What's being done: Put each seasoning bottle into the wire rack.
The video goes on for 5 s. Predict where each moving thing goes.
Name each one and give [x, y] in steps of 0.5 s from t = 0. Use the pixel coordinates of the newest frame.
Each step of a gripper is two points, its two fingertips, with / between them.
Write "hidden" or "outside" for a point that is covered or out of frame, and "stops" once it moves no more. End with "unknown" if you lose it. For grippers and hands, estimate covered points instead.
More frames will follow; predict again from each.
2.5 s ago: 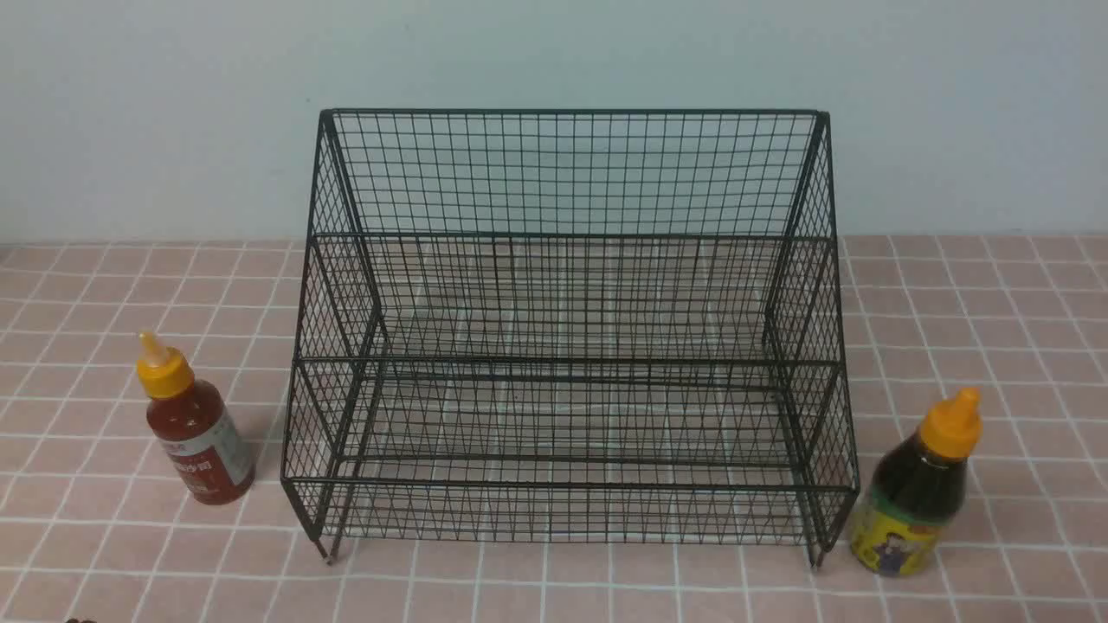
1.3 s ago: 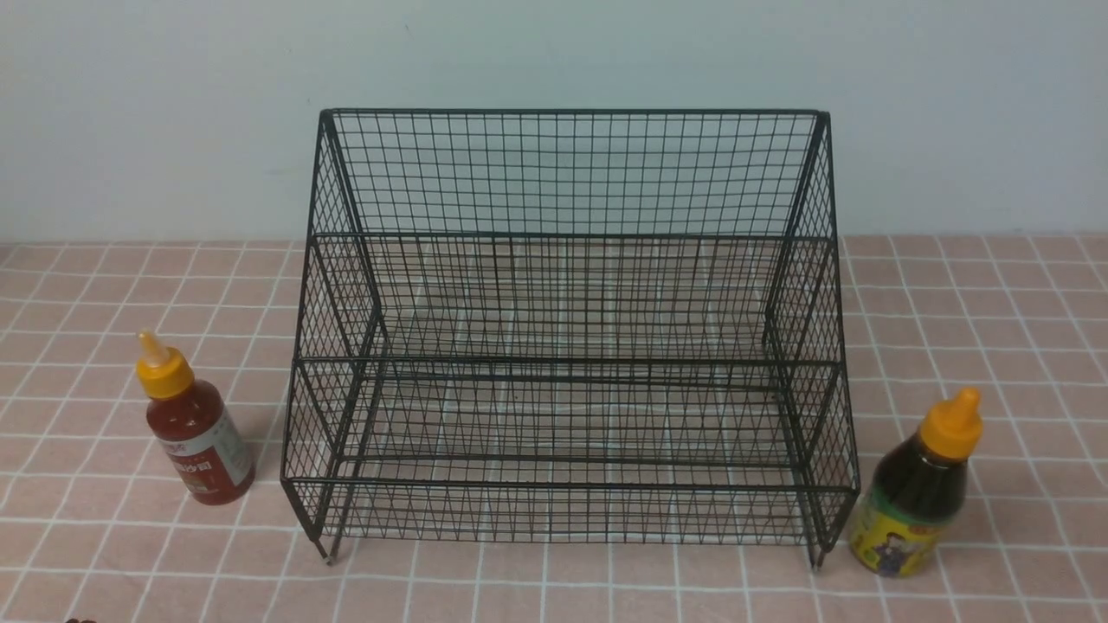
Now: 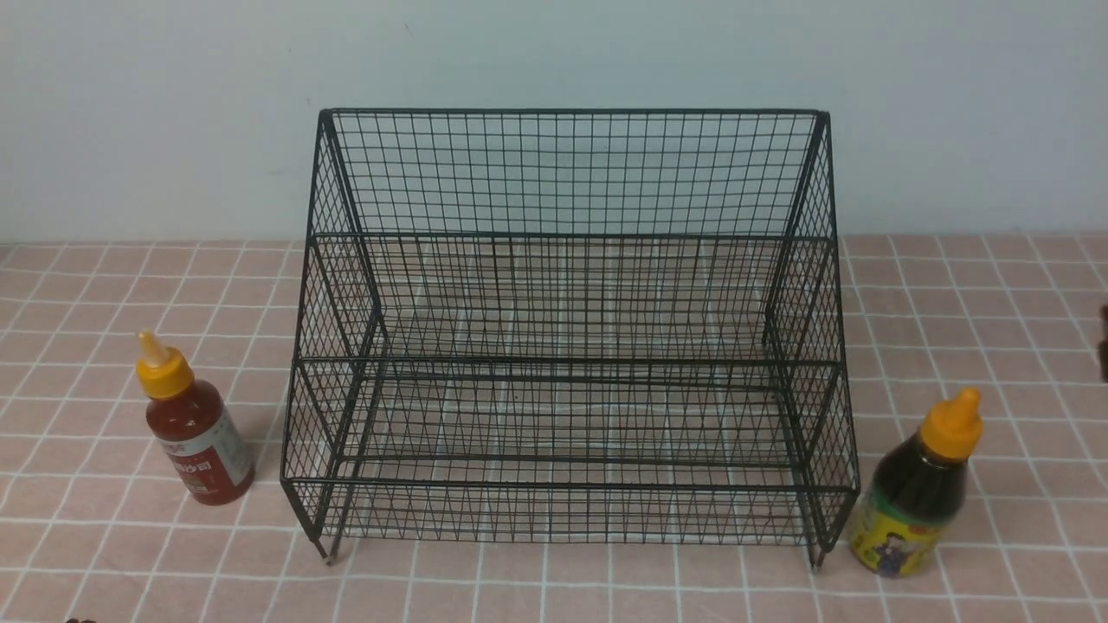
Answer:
dark sauce bottle with orange cap: [914, 490] [914, 490] [935, 469] [962, 440] [941, 306] [792, 374] [766, 394] [770, 404] [744, 428] [713, 442] [705, 438]
robot's right gripper: outside [986, 401]/[1069, 405] [904, 442]/[996, 443] [949, 414]/[1003, 412] [1038, 131]/[1100, 129] [773, 290]/[826, 278] [735, 306]/[787, 292] [756, 318]/[810, 305] [711, 377]/[761, 366] [682, 394]/[737, 385] [833, 210]/[934, 192]

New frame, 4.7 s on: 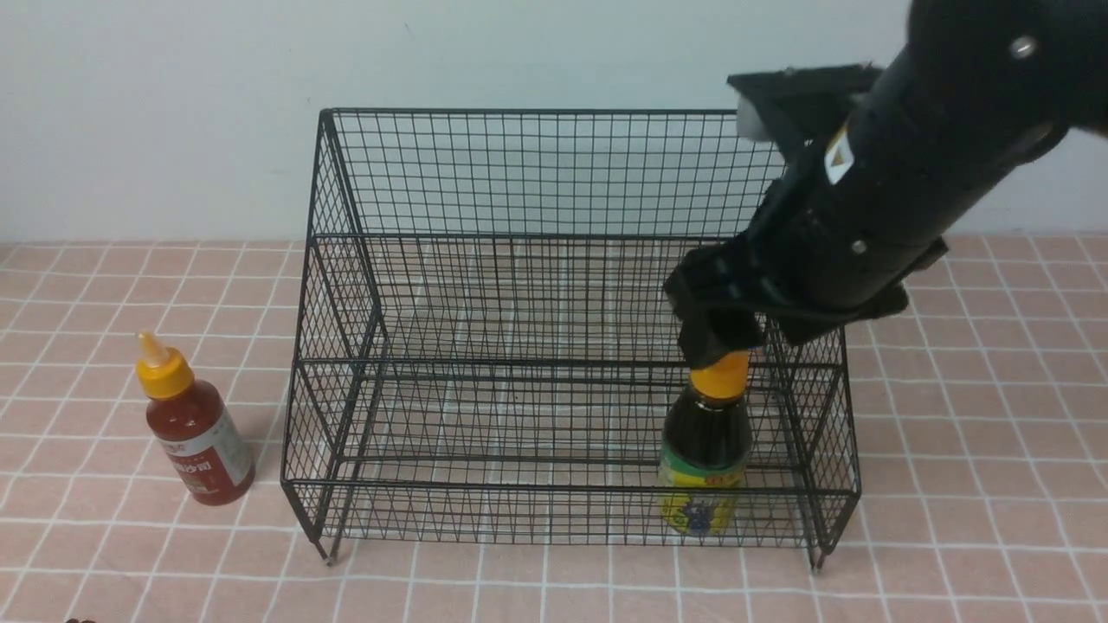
robot's left gripper: outside outside outside outside outside outside outside outside outside outside [174, 404]/[174, 404]
robot's right gripper: [686, 354]/[770, 341] outside outside outside outside outside outside stops

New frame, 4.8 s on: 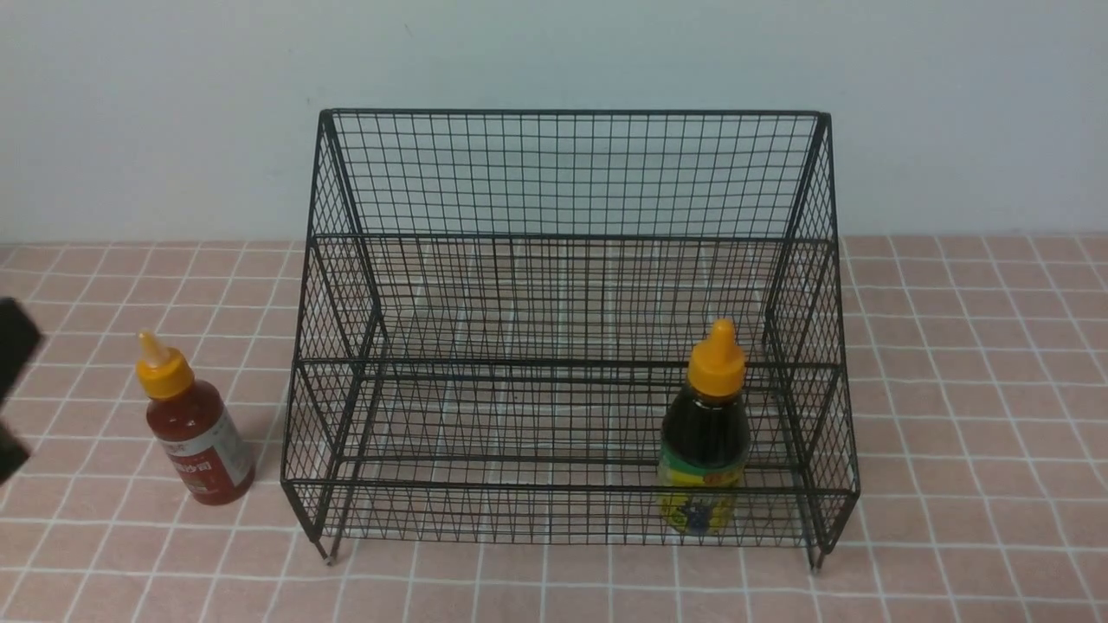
red sauce bottle with yellow cap: [194, 429] [194, 429] [194, 429] [194, 429] [194, 429] [255, 413] [332, 393] [409, 373] [441, 405] [438, 434] [441, 447]
robot's left gripper: [4, 314]/[4, 314] [174, 351]/[174, 351] [84, 365]/[93, 365] [75, 316]/[178, 316] [133, 382]/[206, 382] [133, 361]/[177, 362] [86, 158]/[141, 161] [367, 262]/[414, 278] [431, 346]/[472, 362] [433, 377]/[473, 393] [434, 372]/[491, 392]

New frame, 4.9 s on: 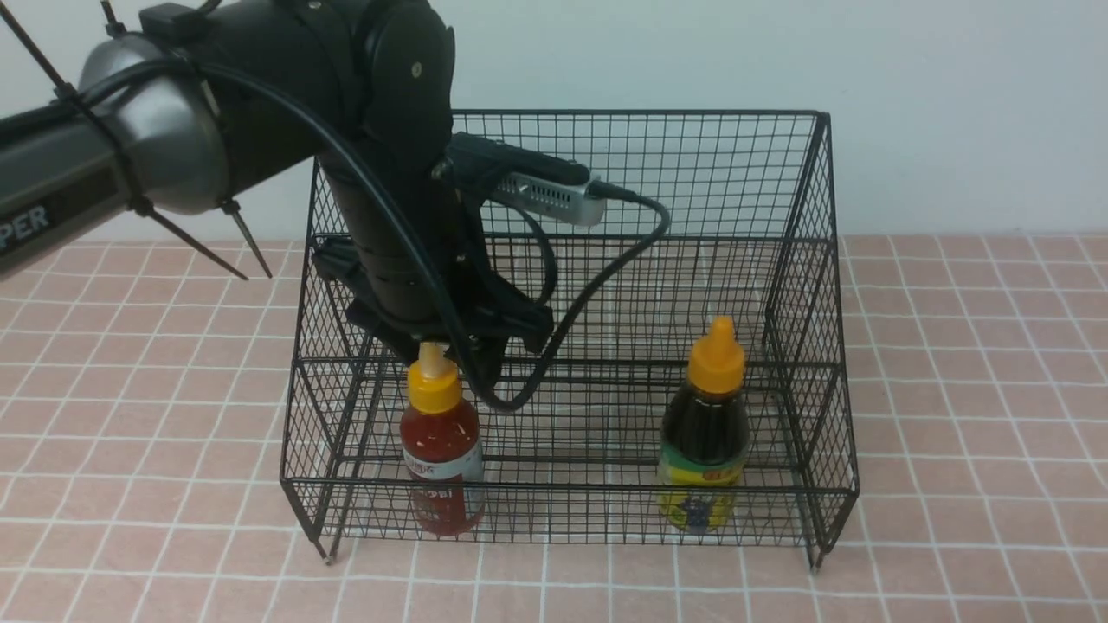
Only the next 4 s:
robot's left gripper: [435, 373]/[487, 394] [442, 304]/[495, 320] [187, 20]/[187, 20] outside outside [39, 546]/[39, 546] [51, 617]/[51, 617] outside outside

